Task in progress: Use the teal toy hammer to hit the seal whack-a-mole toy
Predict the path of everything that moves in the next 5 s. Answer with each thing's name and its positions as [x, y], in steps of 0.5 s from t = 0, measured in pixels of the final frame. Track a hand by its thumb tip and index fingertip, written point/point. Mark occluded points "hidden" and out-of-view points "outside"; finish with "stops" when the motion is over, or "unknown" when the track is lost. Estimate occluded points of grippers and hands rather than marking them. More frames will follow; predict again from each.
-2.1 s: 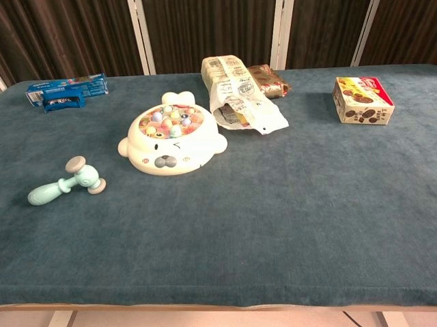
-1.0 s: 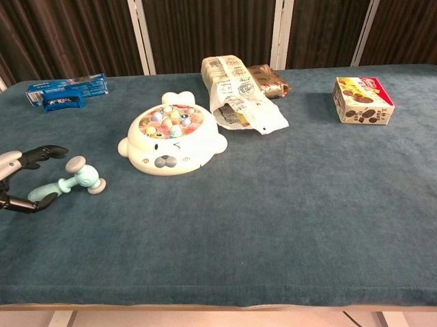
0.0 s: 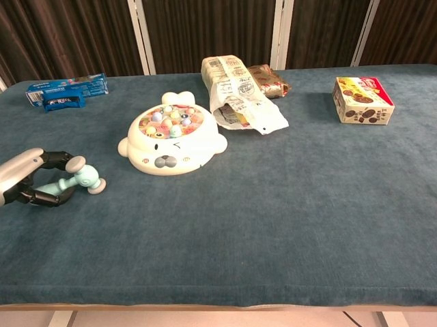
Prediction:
teal toy hammer: [70, 183] [70, 183] [68, 180] [63, 173] [46, 144] [31, 124] [74, 111] [121, 102] [144, 102] [149, 105] [151, 106]
left robot hand: [74, 187]/[79, 163] [73, 186]/[76, 169] [71, 184]/[75, 170] [66, 177]/[70, 164] [48, 149]/[53, 134] [33, 131]/[37, 113] [75, 117]/[81, 99] [122, 108]/[127, 91] [145, 106]/[149, 91] [150, 109]/[154, 95] [152, 111]/[156, 96]

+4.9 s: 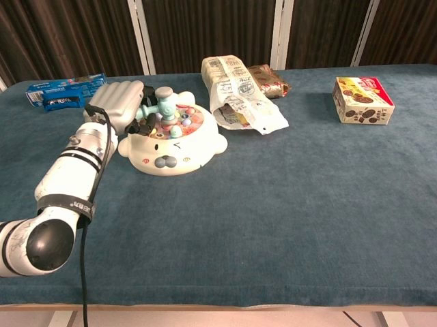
teal toy hammer: [152, 110] [146, 93] [132, 99] [135, 104] [132, 89] [76, 140] [76, 161] [74, 166] [71, 172] [70, 173] [74, 180]
left robot hand: [153, 114]/[157, 99] [147, 98]/[151, 83] [134, 104]/[137, 89] [137, 108]/[140, 95] [133, 93]/[137, 79] [76, 145]/[81, 131] [75, 166]/[80, 153] [75, 172]/[79, 158] [75, 177]/[77, 161] [75, 177]/[80, 159] [70, 191]/[87, 159]

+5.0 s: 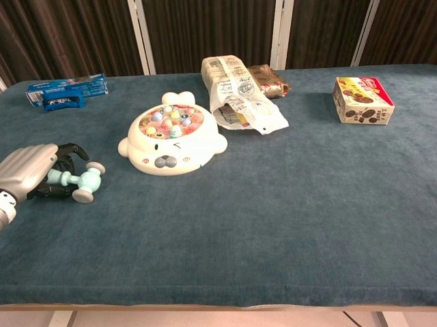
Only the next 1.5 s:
teal toy hammer: [74, 180] [82, 174] [80, 170] [73, 172]
left robot hand: [70, 191]/[87, 159] [78, 183]/[96, 155] [83, 179]/[94, 151] [85, 174]/[95, 151]

